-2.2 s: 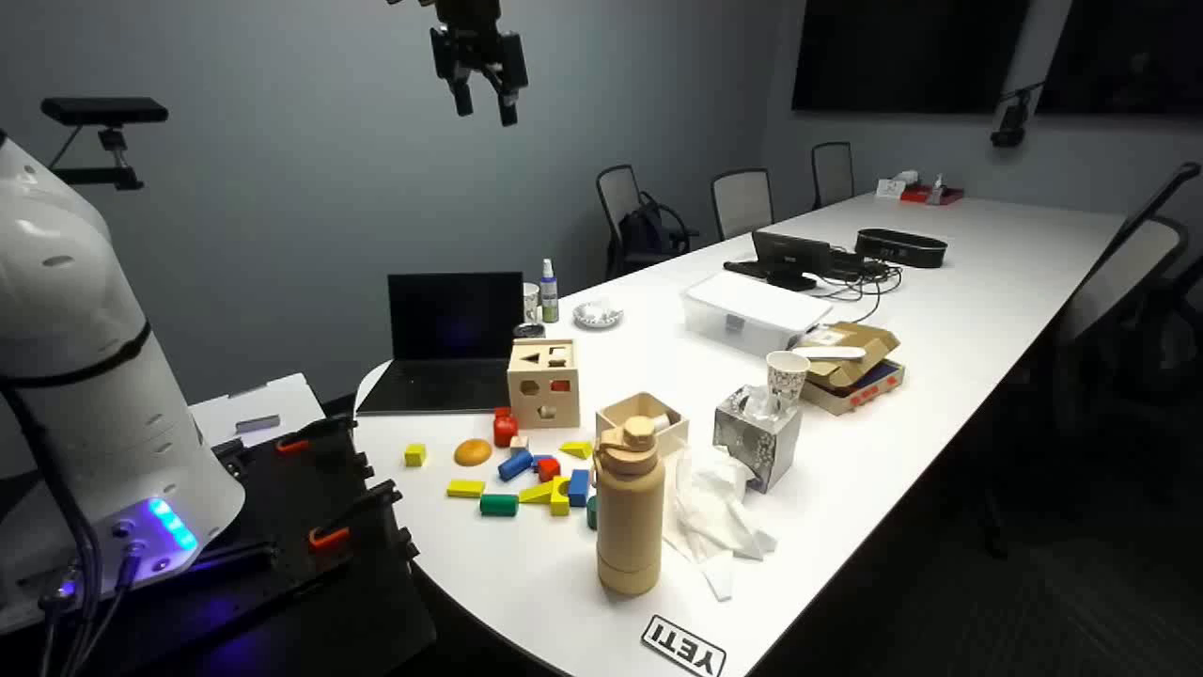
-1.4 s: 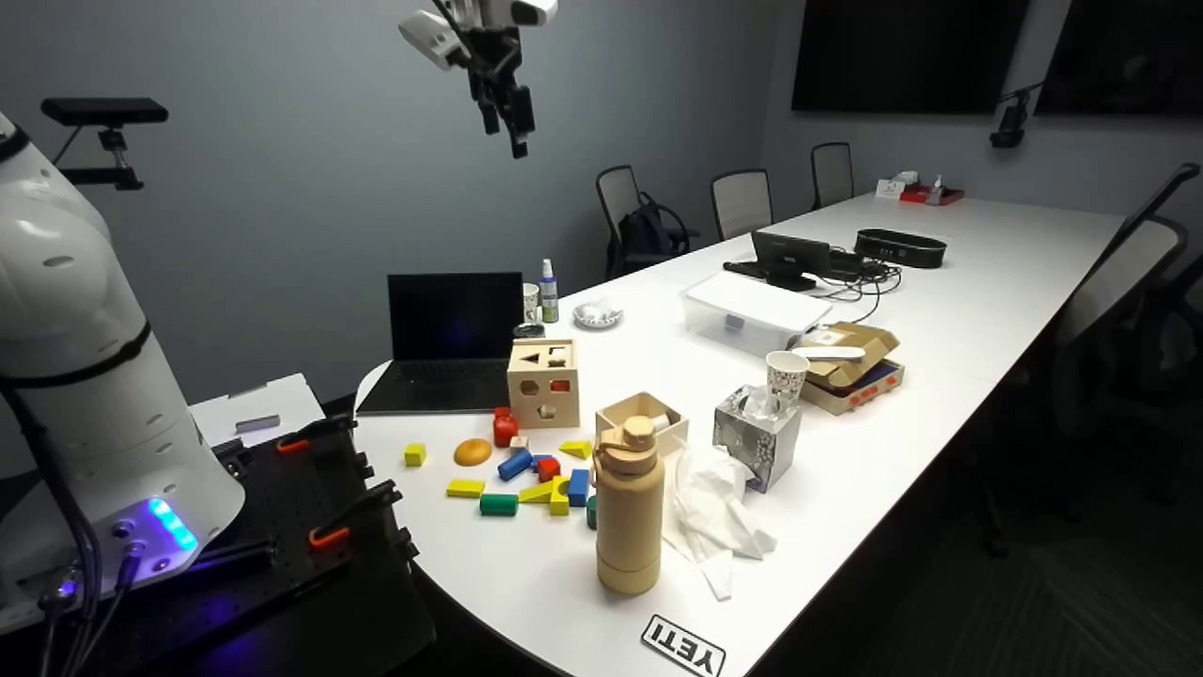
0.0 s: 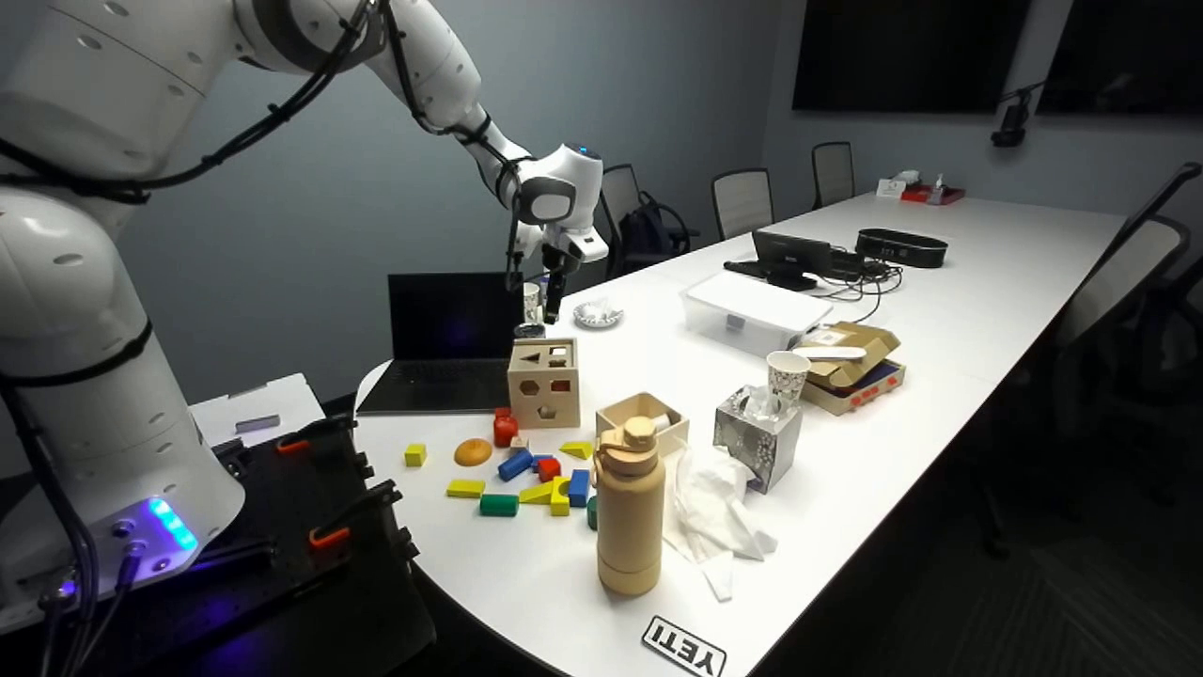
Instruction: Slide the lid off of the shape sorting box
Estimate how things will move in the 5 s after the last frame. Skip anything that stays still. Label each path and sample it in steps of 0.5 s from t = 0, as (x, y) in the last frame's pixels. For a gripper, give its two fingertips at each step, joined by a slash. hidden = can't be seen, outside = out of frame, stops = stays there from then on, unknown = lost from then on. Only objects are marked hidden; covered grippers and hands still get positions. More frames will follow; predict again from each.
gripper: (552, 323)/(554, 300) (535, 337)/(544, 315) (522, 361)/(535, 339) (522, 361)/(534, 340) (522, 365)/(533, 343) (519, 367)/(530, 347) (509, 365)/(520, 347) (508, 366)/(518, 348) (505, 364)/(514, 346) (500, 362)/(507, 342) (498, 360)/(504, 340)

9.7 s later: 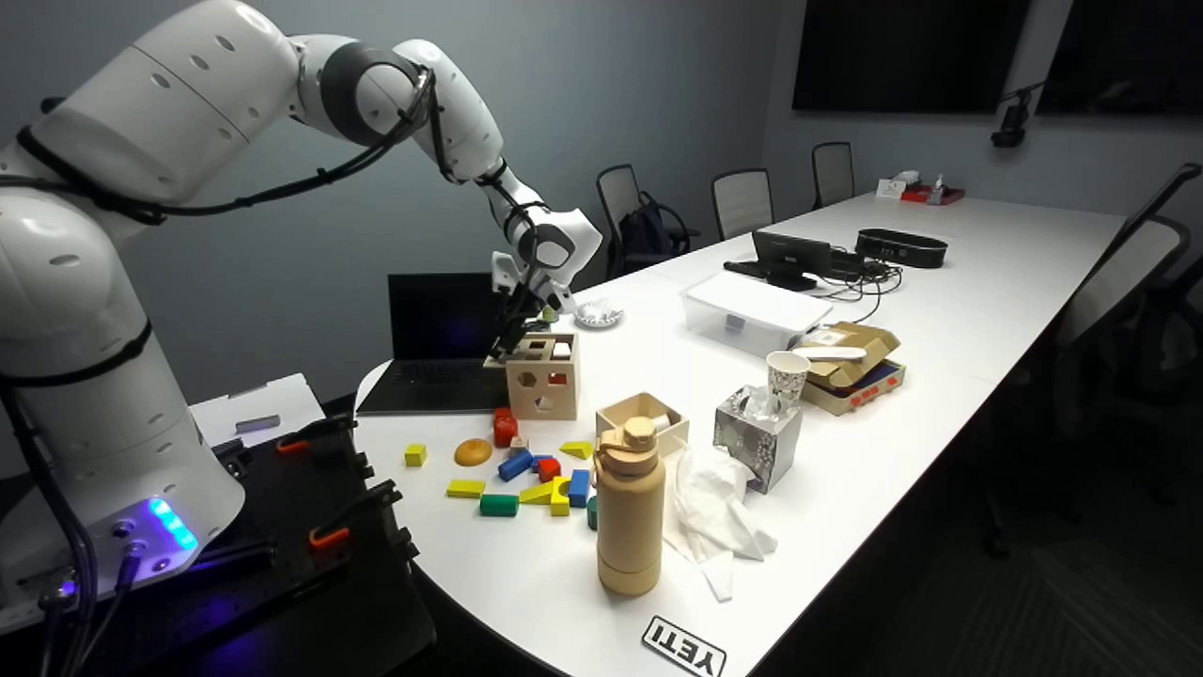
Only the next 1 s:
gripper: (495, 357)/(493, 334) (492, 354)/(490, 331) (508, 331)/(506, 307)

